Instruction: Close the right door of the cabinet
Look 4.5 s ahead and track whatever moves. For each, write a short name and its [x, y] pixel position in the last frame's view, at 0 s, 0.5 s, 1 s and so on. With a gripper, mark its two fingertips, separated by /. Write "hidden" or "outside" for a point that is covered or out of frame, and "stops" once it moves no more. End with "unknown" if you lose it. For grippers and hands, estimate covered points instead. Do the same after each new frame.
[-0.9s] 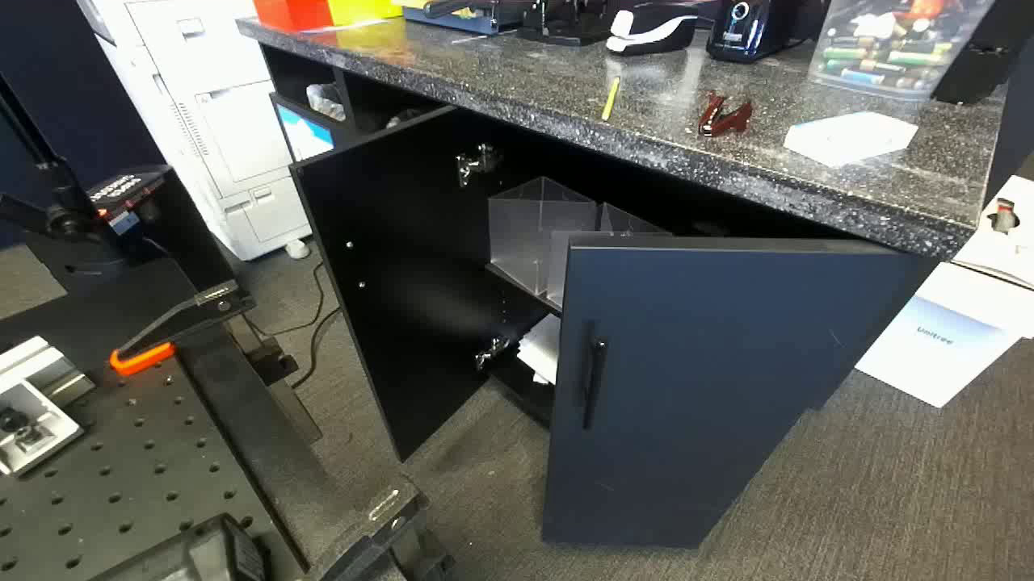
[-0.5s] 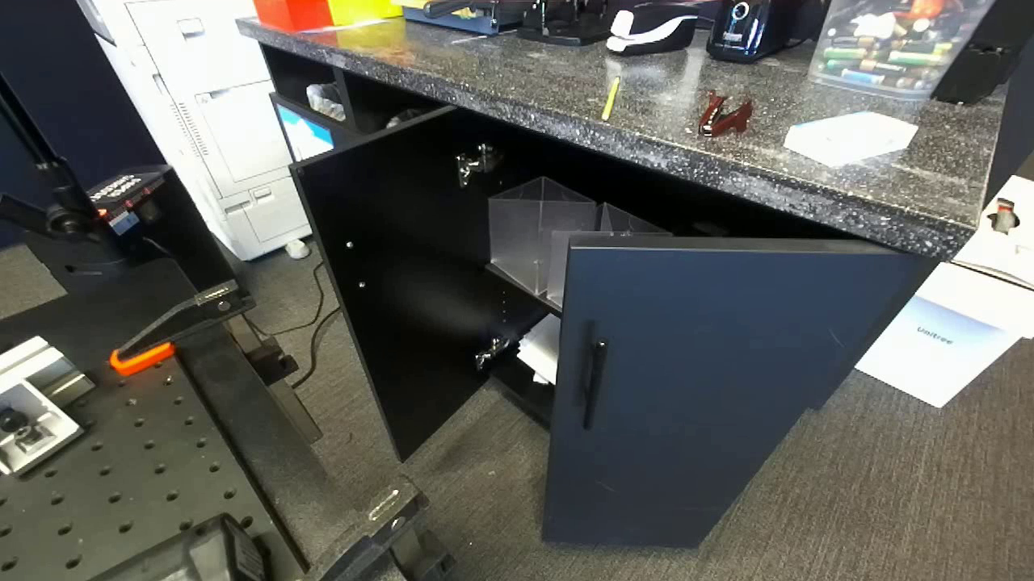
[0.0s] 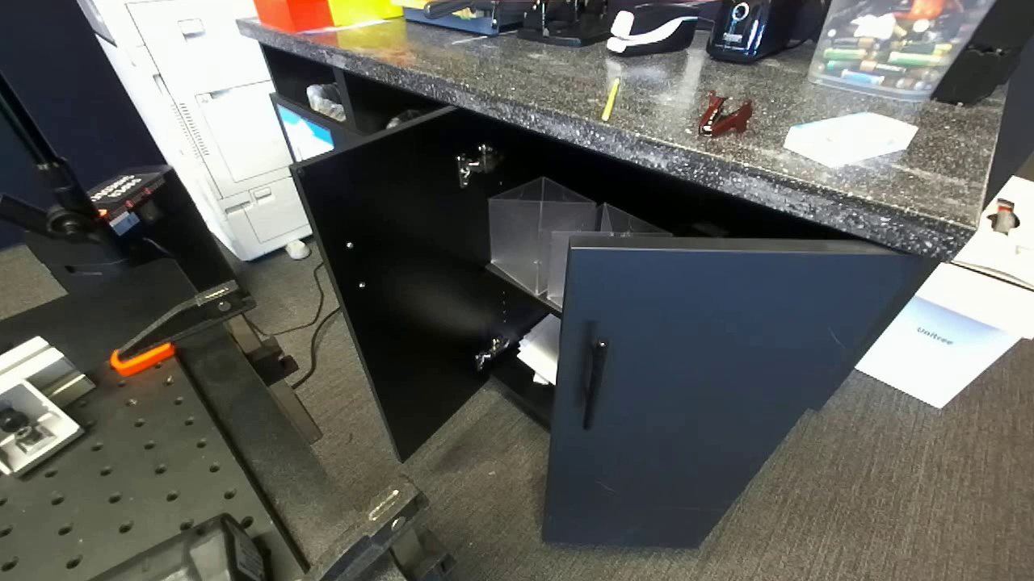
black cabinet door with handle: [706, 373] [706, 373] [706, 373] [706, 373] [705, 367] [706, 358] [710, 349] [722, 339] stops
gripper: outside outside [603, 299]/[421, 270] [641, 352]/[521, 338] [668, 335]/[573, 328] [672, 307]/[587, 301] [679, 300]/[602, 286] [675, 280]/[612, 256] [662, 286]/[604, 261] [604, 326]/[543, 292]

